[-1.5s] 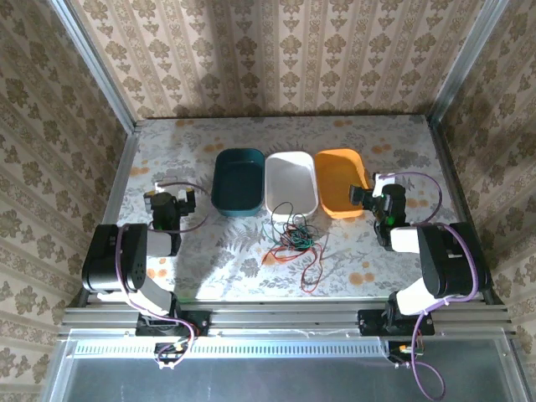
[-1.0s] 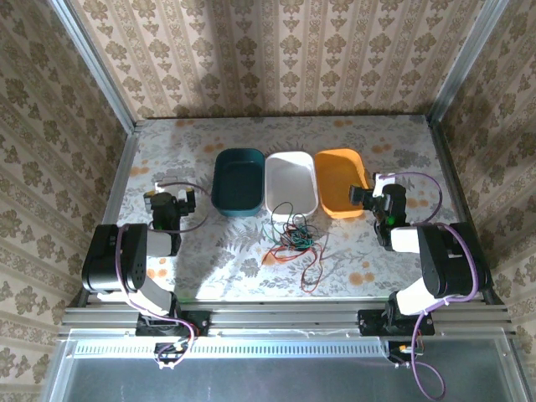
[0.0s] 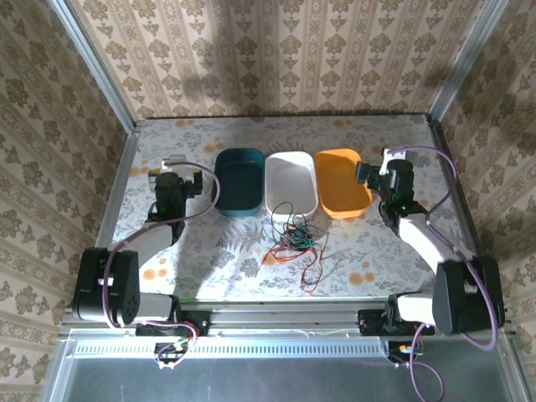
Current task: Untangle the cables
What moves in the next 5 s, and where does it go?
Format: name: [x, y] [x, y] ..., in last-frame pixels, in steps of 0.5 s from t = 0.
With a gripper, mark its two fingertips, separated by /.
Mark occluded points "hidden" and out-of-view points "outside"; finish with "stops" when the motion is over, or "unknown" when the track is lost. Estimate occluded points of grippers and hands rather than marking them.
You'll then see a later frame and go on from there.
teal bin: [238, 182] [238, 182] [238, 182] [219, 184] [192, 188] [185, 190] [189, 193] [202, 188] [227, 198] [246, 186] [256, 177]
white bin: [291, 186] [291, 186] [291, 186] [281, 184] [267, 183] [266, 190] [266, 190] [267, 190] [277, 188] [296, 181] [306, 177]
orange bin: [343, 183] [343, 183] [343, 183] [343, 183] [342, 183] [342, 183] [342, 183] [342, 183] [342, 183] [352, 181] [359, 181]
black cable: [290, 225] [291, 226] [293, 226] [296, 222] [301, 216] [304, 214] [295, 220] stops
black cable: [297, 234] [297, 234] [297, 234] [298, 230] [301, 224] [308, 224] [305, 226] stops
black cable: [298, 236] [298, 236] [298, 236] [299, 232] [301, 225] [308, 226] [305, 228] stops
black cable: [295, 235] [295, 235] [295, 235] [296, 231] [298, 224] [305, 225] [302, 228] stops
red cables: [300, 259] [300, 259] [300, 259] [305, 252] [315, 242] [327, 237] [325, 240] stops
green cables: [293, 236] [294, 237] [295, 237] [297, 232] [301, 226] [305, 227] [302, 231] [300, 232] stops
robot's left gripper: [161, 170]/[192, 170] [260, 189]/[282, 206] [276, 208]/[294, 227] [285, 208]/[295, 219] [289, 213]/[290, 214] [266, 184]/[287, 200] [152, 209]/[177, 192] [173, 213]/[179, 210] [204, 210]/[206, 210] [225, 195]/[227, 195] [226, 181]/[248, 184]
robot's right gripper: [364, 163]/[393, 166] [309, 223]/[329, 215] [312, 231]/[315, 230] [310, 220]/[310, 219] [319, 200]/[319, 200] [321, 203]/[322, 203] [316, 209]/[316, 209] [316, 211]/[317, 211] [319, 210]/[320, 210] [314, 212]/[315, 212] [309, 202]/[310, 202]

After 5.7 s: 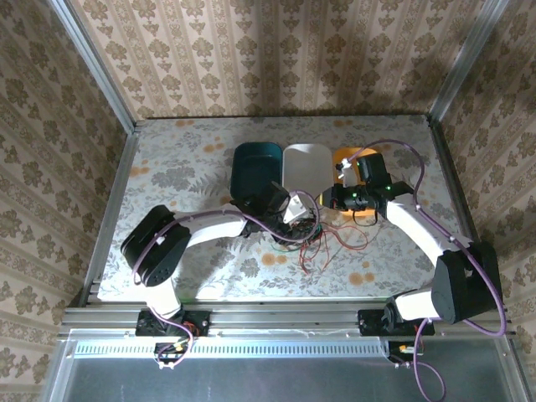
black cable: [298, 219] [320, 204] [341, 190] [362, 173] [382, 152] [391, 137] [393, 125] [372, 146] [363, 162] [359, 175] [356, 186]
black cable: [302, 228] [298, 224] [294, 221] [291, 218] stops
black cable: [303, 229] [299, 226] [294, 223] [291, 221] stops
black cable: [300, 229] [295, 226] [291, 223] [288, 221] stops
red cables: [327, 240] [323, 236] [319, 232] [316, 229] stops
green cables: [297, 234] [292, 232] [287, 229] stops
robot's left gripper: [288, 219]/[298, 234] [298, 219]/[298, 220] [284, 220]/[285, 221] [278, 224]/[278, 224] stops
robot's right gripper: [321, 200]/[321, 200] [329, 195]/[329, 195] [387, 170]/[387, 171] [439, 127]/[440, 128] [423, 103]/[424, 103] [415, 110]/[416, 110] [418, 90]/[419, 91] [402, 97]/[403, 97] [379, 161]/[380, 161] [367, 184]/[371, 186] [362, 173]/[375, 180]

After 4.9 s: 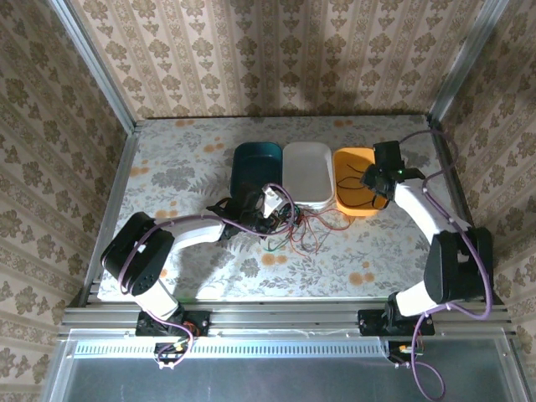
black cable: [288, 215] [289, 215] [290, 215] [290, 214] [291, 209] [295, 198] [305, 193] [307, 210] [307, 212] [311, 211] [336, 200]
black cable: [289, 218] [289, 218] [290, 218] [290, 218] [291, 216] [295, 208] [302, 201] [305, 217] [304, 220] [306, 220] [309, 219]
black cable: [286, 218] [286, 218] [286, 218] [286, 218] [288, 216] [291, 208] [298, 199] [301, 217] stops
red cables: [315, 227] [315, 227] [315, 228] [315, 228] [314, 227] [314, 222] [319, 216] [327, 228] [325, 229] [327, 229] [334, 227]
green cables: [284, 226] [285, 228] [286, 228] [286, 227] [287, 224] [292, 215] [304, 207] [305, 224] [302, 226] [305, 227] [320, 220]
robot's left gripper: [278, 220]/[279, 221] [279, 224]/[279, 224] [279, 223]/[279, 223] [279, 223]/[280, 224] [279, 222]/[280, 223] [283, 210]/[283, 210] [285, 203]/[287, 206] [269, 211]/[283, 227] [290, 204]/[297, 215] [296, 213]/[296, 214] [290, 219]/[290, 220]
robot's right gripper: [369, 179]/[383, 186] [287, 195]/[298, 195] [280, 204]/[290, 203] [282, 206]/[290, 204] [284, 205]/[285, 204] [301, 185]/[301, 185] [314, 183]/[315, 183] [313, 194]/[313, 194] [312, 197]/[312, 197] [319, 191]/[319, 191] [401, 162]/[402, 163]

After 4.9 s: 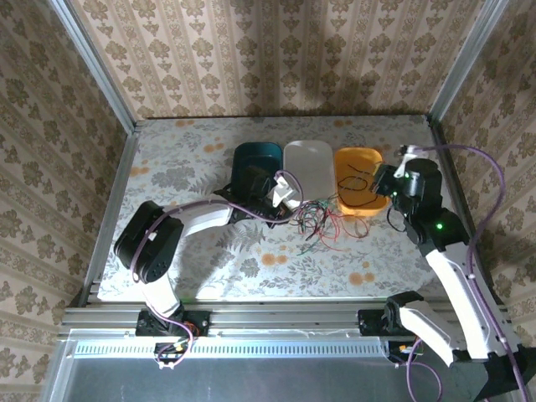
black cable: [327, 205] [372, 182] [407, 155] [393, 135] [368, 155] [363, 178] [359, 184] stops
black cable: [310, 218] [305, 224] [295, 226] stops
black cable: [304, 217] [291, 223] [280, 222] stops
red cables: [334, 225] [332, 232] [324, 234] stops
green cables: [317, 222] [336, 214] [317, 223] stops
robot's left gripper: [293, 215]/[294, 215] [281, 222]/[281, 223] [266, 222]/[267, 222] [271, 215]/[271, 216] [271, 216]/[272, 216] stops
robot's right gripper: [382, 166]/[382, 167] [431, 156]/[431, 156] [442, 140]/[442, 141] [423, 114]/[423, 114] [384, 142]/[384, 142] [385, 151]/[385, 151] [365, 194]/[365, 194] [360, 188]/[362, 188] [361, 160]/[374, 165] [309, 210]/[319, 209] [292, 225]/[301, 223]

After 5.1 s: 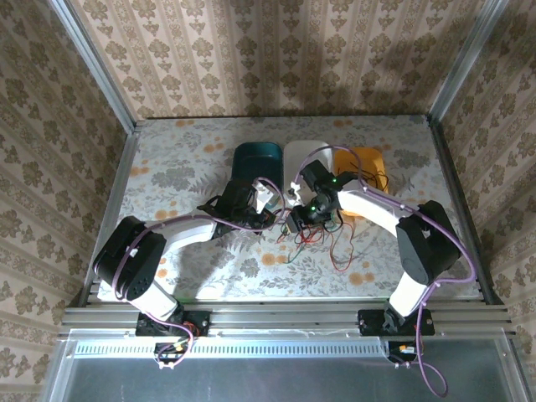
black cable: [293, 224] [293, 224] [293, 221] [304, 201] [312, 183] [351, 169] [358, 184] stops
robot's left gripper: [275, 217]/[276, 218] [275, 217]/[276, 218] [274, 217]/[274, 217] [266, 219]/[276, 226] [265, 215]/[275, 224] [265, 210]/[276, 219] [265, 210]/[277, 219] [265, 208]/[277, 216] [254, 204]/[269, 210] [244, 204]/[260, 209] [244, 205]/[259, 209]
robot's right gripper: [291, 229]/[301, 226] [295, 236]/[301, 234] [303, 212]/[304, 212] [316, 174]/[316, 173] [327, 163]/[327, 163] [367, 137]/[368, 137] [360, 184]/[360, 184] [354, 174]/[367, 177] [282, 229]/[292, 222] [272, 238]/[282, 231] [272, 235]/[281, 228]

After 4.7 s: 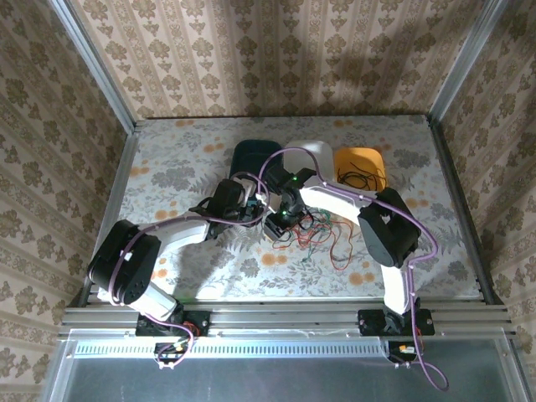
black cable: [276, 224] [276, 224] [276, 224] [296, 178] [345, 159] [364, 167] [360, 188] stops
robot's left gripper: [244, 206]/[259, 210] [243, 207]/[258, 211] [244, 206]/[259, 211] [257, 203]/[272, 211] [278, 201]/[291, 212] [278, 203]/[292, 213] [278, 202]/[291, 213] [276, 204]/[289, 215] [275, 205]/[289, 216] stops
robot's right gripper: [272, 237]/[281, 230] [271, 235]/[279, 228] [273, 231]/[273, 231] [295, 171]/[295, 170] [343, 124]/[344, 124] [366, 138]/[366, 138] [347, 197]/[348, 197] [336, 187]/[336, 187] [335, 177]/[335, 177] [339, 183]/[340, 183] [340, 197]/[341, 197]

